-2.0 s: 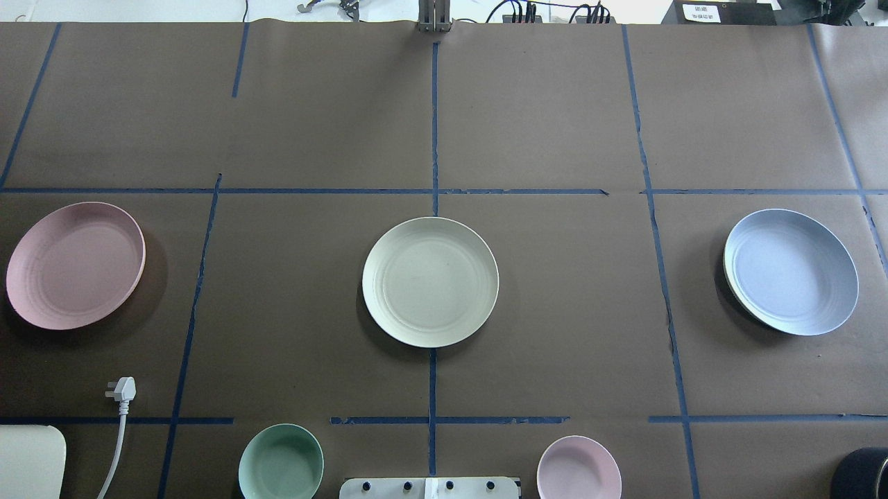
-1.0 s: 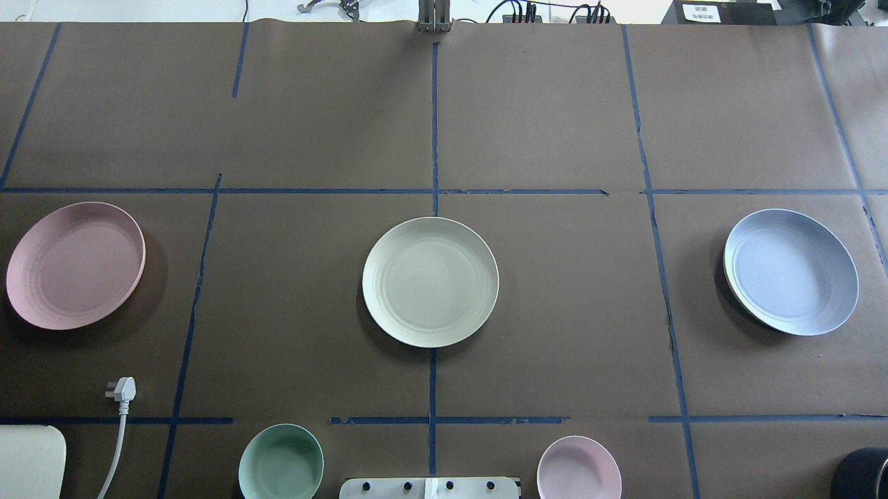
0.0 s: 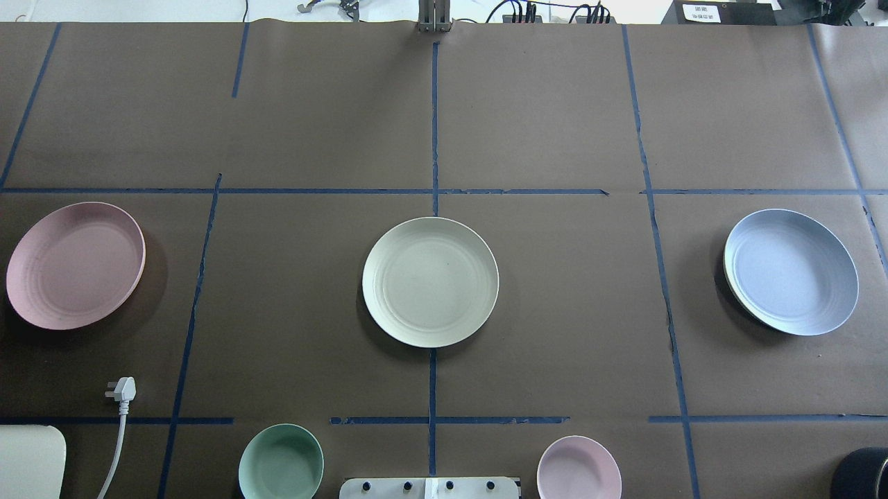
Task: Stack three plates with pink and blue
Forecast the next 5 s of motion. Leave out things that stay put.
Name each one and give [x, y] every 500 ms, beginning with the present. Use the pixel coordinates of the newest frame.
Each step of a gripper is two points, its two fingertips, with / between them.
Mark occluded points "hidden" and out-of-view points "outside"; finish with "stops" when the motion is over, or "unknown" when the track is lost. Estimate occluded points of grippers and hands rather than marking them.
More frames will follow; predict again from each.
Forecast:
pink plate: [76, 265] [76, 265] [79, 264] [194, 226] [341, 234] [395, 260] [430, 277] stops
blue plate: [791, 272] [791, 272] [791, 272] [791, 272] [791, 272] [791, 272] [791, 272] [791, 272] [788, 270] [780, 267] [736, 258]
robot's left gripper: outside outside/[31, 257] [25, 259]/[41, 259] [115, 214]/[117, 214] [281, 229]/[284, 228] [354, 268]/[368, 268] [324, 248]/[366, 244] [296, 218]/[339, 211] [293, 214]/[336, 206] [279, 219]/[322, 211] [277, 218]/[319, 210]
robot's right gripper: outside outside outside outside outside outside outside [852, 239]/outside [831, 259]/[867, 261] [828, 264]/[836, 265] [766, 239]/[768, 240]

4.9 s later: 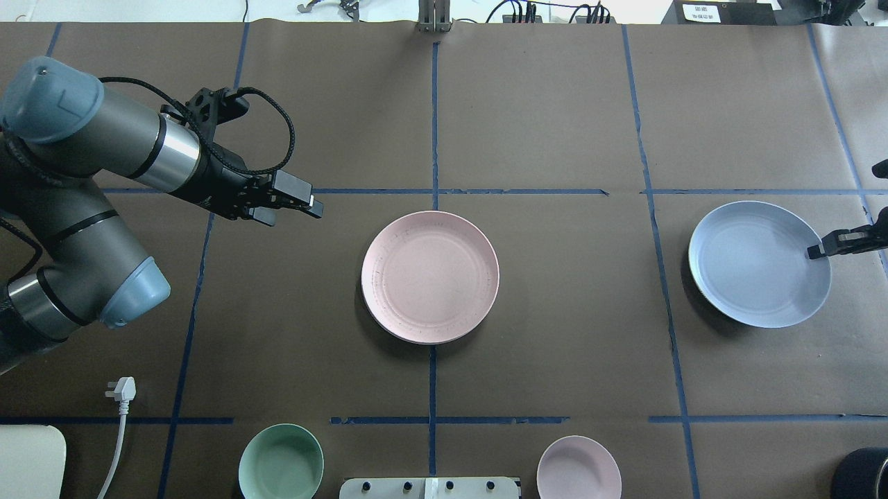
blue plate: [760, 265] [594, 237] [504, 258] [430, 276] stops
robot's left gripper: [277, 219]/[319, 211] [274, 211]/[317, 202] [274, 209]/[316, 201] [262, 202]/[305, 193] [175, 175]/[215, 170] [35, 136]/[77, 145] outside outside outside outside outside
robot's right gripper: [779, 244]/[781, 244] [607, 227]/[609, 228] [501, 261]/[504, 261] [504, 251]/[528, 257] [635, 184]/[675, 192] [809, 146]/[855, 139] outside outside outside outside outside

